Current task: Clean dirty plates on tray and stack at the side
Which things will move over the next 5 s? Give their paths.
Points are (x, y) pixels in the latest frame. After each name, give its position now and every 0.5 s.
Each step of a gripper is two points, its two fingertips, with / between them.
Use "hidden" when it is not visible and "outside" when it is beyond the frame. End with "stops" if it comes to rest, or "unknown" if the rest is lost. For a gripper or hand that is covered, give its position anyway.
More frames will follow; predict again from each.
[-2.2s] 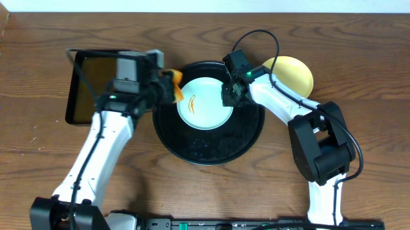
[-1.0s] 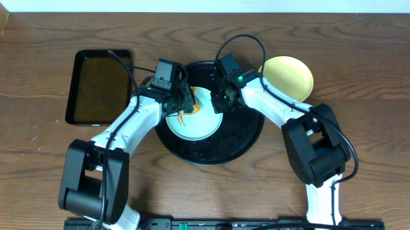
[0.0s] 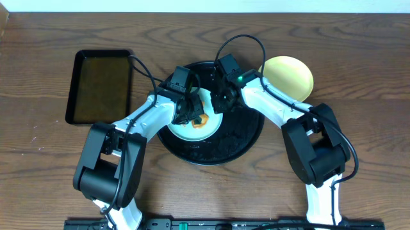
orange and green sponge: (198, 114) (187, 111) (180, 110) (189, 114) (186, 115) (170, 108) (166, 98) (189, 115) (183, 123) (174, 110) hidden
robot's left gripper: (194, 114)/(195, 114) (172, 115)/(173, 115) (182, 105)/(183, 105) (195, 111)/(196, 111) (177, 119)/(178, 119) (167, 105)/(168, 105) (157, 93)/(158, 92) (191, 116)/(192, 116) (180, 125)/(182, 125) (165, 106)/(166, 106) (153, 84)/(154, 83)

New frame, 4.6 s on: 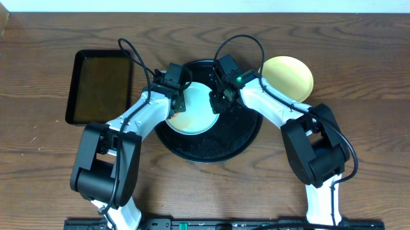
pale green plate: (191, 108) (195, 114) (199, 113) (207, 103) (228, 82) (233, 74) (237, 67) (238, 71) (229, 109) (224, 109) (223, 109)
orange and green sponge: (172, 106) hidden hidden (114, 80) (113, 83) (111, 86) (109, 89) (108, 91) stops
robot's left gripper: (164, 104)/(165, 104) (150, 78)/(151, 78) (138, 85)/(139, 85) (112, 77)/(113, 77) (108, 80)/(108, 80) (102, 88)/(103, 87) stops
robot's right gripper: (218, 106)/(218, 106) (220, 106)/(220, 106) (226, 103)/(226, 103) (232, 93)/(232, 93) (256, 72)/(256, 72) (261, 57)/(261, 57) (249, 50)/(249, 50) (248, 54)/(248, 54) (262, 63)/(262, 63) (252, 89)/(268, 89) (241, 106)/(256, 105)

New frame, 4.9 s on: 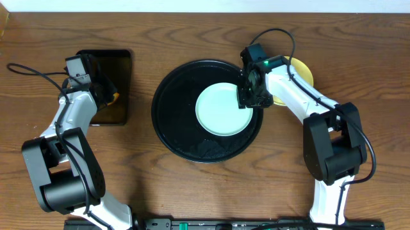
pale green plate: (224, 109) (220, 108) (227, 98) (269, 68) (285, 79) stops
orange and green sponge: (108, 92) (108, 92) (108, 93) (108, 93) (108, 93) (107, 90) (95, 81) (92, 76) (95, 67) (121, 72) (111, 86)
robot's left gripper: (102, 90)/(103, 90) (102, 91)/(103, 90) (103, 91)/(104, 90) (103, 92)/(104, 91) (103, 92)/(104, 91) (101, 87)/(102, 86) (100, 71)/(100, 70) (92, 77)/(92, 76) (94, 63)/(94, 62) (124, 73)/(125, 72) (93, 86)/(101, 80)
robot's right gripper: (240, 106)/(254, 105) (247, 106)/(247, 106) (254, 89)/(254, 89) (299, 64)/(299, 64) (305, 73)/(319, 76) (266, 75)/(291, 79) (225, 92)/(250, 88) (215, 93)/(241, 87) (215, 96)/(241, 91) (215, 95)/(241, 90) (221, 100)/(247, 94)

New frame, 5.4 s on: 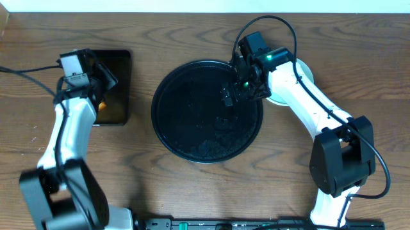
robot's left gripper: (92, 85)/(107, 73) (88, 94)/(109, 78) (92, 99)/(113, 83) stops
robot's right gripper: (222, 101)/(248, 95) (241, 97)/(273, 90) (269, 128)/(306, 120) (273, 136)/(311, 127) (273, 136)/(311, 128) (274, 130)/(307, 126) (278, 133)/(309, 128) (291, 132)/(323, 130) (294, 131)/(326, 130) stops

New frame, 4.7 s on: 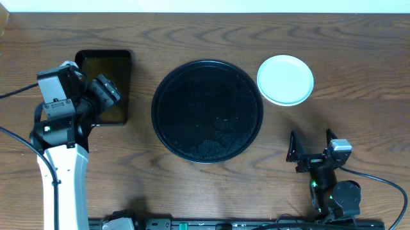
robot's left gripper: (92, 99)/(113, 83) (93, 102)/(114, 85) (107, 134)/(130, 120) (112, 149)/(133, 137) (115, 147)/(138, 137) (114, 144)/(136, 135) (116, 134)/(140, 130) (117, 132)/(143, 130) (118, 132)/(144, 130) (122, 130)/(149, 131) (122, 130)/(149, 131)

